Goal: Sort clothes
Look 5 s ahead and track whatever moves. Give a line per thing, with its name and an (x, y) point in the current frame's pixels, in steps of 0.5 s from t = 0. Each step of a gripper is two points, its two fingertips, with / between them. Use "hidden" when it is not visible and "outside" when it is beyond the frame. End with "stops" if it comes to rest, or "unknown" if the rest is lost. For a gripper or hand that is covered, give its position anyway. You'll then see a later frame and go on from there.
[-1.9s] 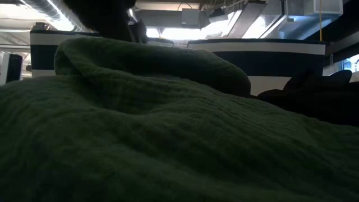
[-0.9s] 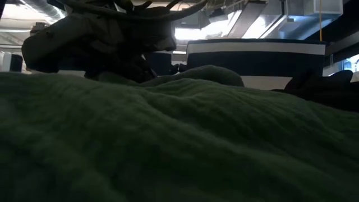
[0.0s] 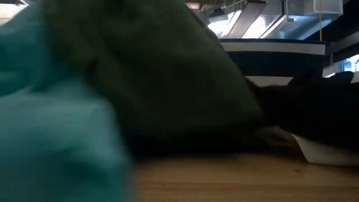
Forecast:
dark green cloth: (157, 67) (174, 8) hidden hidden hidden hidden hidden hidden (116, 22) hidden hidden
turquoise garment with white lining: (56, 118) (94, 81) (107, 79) (109, 79) (107, 82) (105, 85) (104, 88) (102, 91) (101, 95) stops
black garment: (309, 115) (294, 122) stops
right gripper: outside outside outside (198, 42)/(187, 21) (187, 52)/(178, 31) (176, 63)/(170, 42) (166, 73)/(163, 53) (168, 82)/(165, 69) (169, 92)/(168, 85) (169, 94)/(168, 90) (169, 95)/(168, 90)

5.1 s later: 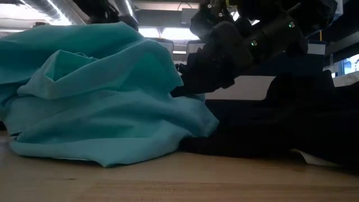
turquoise garment with white lining: (101, 97) (101, 97) (101, 97) (101, 97) (101, 97) (101, 98) (101, 99) (101, 99) (101, 104) (104, 113) (115, 122)
left gripper: (101, 39)/(132, 40) (107, 36)/(126, 34) (106, 35)/(133, 37) (104, 29)/(115, 30) outside outside (61, 39)/(71, 32) outside (98, 55)/(117, 54) (103, 91)/(125, 89) (126, 123)/(140, 119)

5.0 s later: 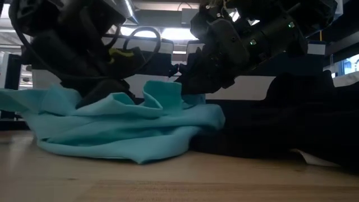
turquoise garment with white lining: (115, 122) (122, 101) (130, 80) (137, 59) (132, 34) (126, 8) (122, 28) hidden hidden hidden hidden
black garment: (292, 122) (289, 126) (286, 129) (283, 132) stops
left gripper: (126, 123)/(140, 119) outside outside outside outside outside (117, 19)/(124, 19) (117, 20)/(124, 19) (115, 22)/(123, 21) (114, 24)/(122, 22) outside
right gripper: (171, 99)/(169, 94) (193, 79)/(192, 75) (215, 59)/(214, 55) (238, 39)/(237, 35) (238, 39)/(237, 35) (238, 39)/(237, 35) (238, 39)/(237, 35) (238, 39)/(237, 35) (238, 39)/(237, 35) (238, 39)/(237, 35) (241, 38)/(239, 33)

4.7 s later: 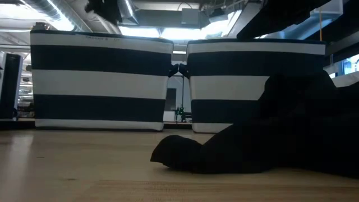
black garment: (283, 132) (283, 132) (283, 132) (283, 132) (283, 133) (283, 134) (269, 91) (255, 48) (233, 6) (220, 7) (207, 8)
white cloth: (345, 123) (345, 123) (345, 123) (345, 123) hidden hidden hidden (303, 123) (196, 107) (203, 106) (210, 105)
left gripper: (114, 25)/(122, 22) outside (111, 16)/(116, 16) (109, 25)/(134, 10) (108, 27)/(138, 9) (108, 27)/(138, 10) (108, 28)/(137, 12) (108, 30)/(136, 14) (104, 28)/(130, 11) (113, 32)/(139, 17) (121, 35)/(147, 24)
right gripper: (238, 39)/(237, 35) (243, 37)/(241, 32) (265, 11)/(262, 7) (284, 40)/(264, 15) (290, 83)/(265, 62) (292, 126)/(266, 118) (273, 74)/(257, 69) (255, 22)/(247, 20) outside outside outside

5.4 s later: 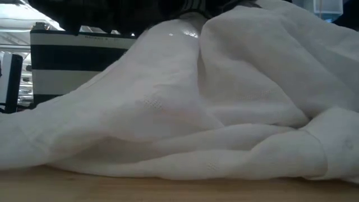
black garment: (196, 8) (204, 6) (224, 8) (230, 22) (236, 29) (249, 16) (262, 7) (266, 10) (265, 11) (263, 11) (250, 6)
white cloth: (216, 104) (226, 101) (222, 101) (225, 106) (226, 108) (220, 104) (214, 102) stops
left gripper: (128, 38)/(154, 29) (132, 81)/(155, 72) (120, 116)/(131, 110) (124, 108)/(131, 105) (127, 92)/(132, 89) (119, 70)/(125, 65) (113, 53)/(121, 48) (132, 37)/(165, 16) (175, 44)/(201, 26) (168, 57)/(196, 47) (129, 84)/(173, 79)

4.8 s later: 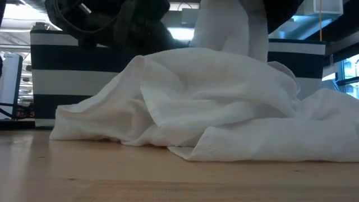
black garment: (263, 10) (240, 3) (236, 6) (241, 27) hidden hidden hidden hidden hidden hidden hidden
white cloth: (216, 102) (213, 103) (214, 111) (214, 111) (214, 111) (214, 111) (214, 111) (200, 111) (196, 111) (198, 111) (200, 111)
left gripper: (160, 65)/(191, 59) (107, 101)/(158, 95) (109, 115)/(151, 109) (116, 121)/(135, 116) (118, 122)/(132, 118) (119, 122)/(132, 118) (120, 122)/(132, 118) (106, 121)/(116, 118) stops
right gripper: outside outside outside outside (242, 45)/(236, 45) (246, 51)/(231, 51) (250, 59)/(224, 59) outside (285, 13)/(281, 11) (306, 58)/(296, 54) (328, 103)/(311, 98)

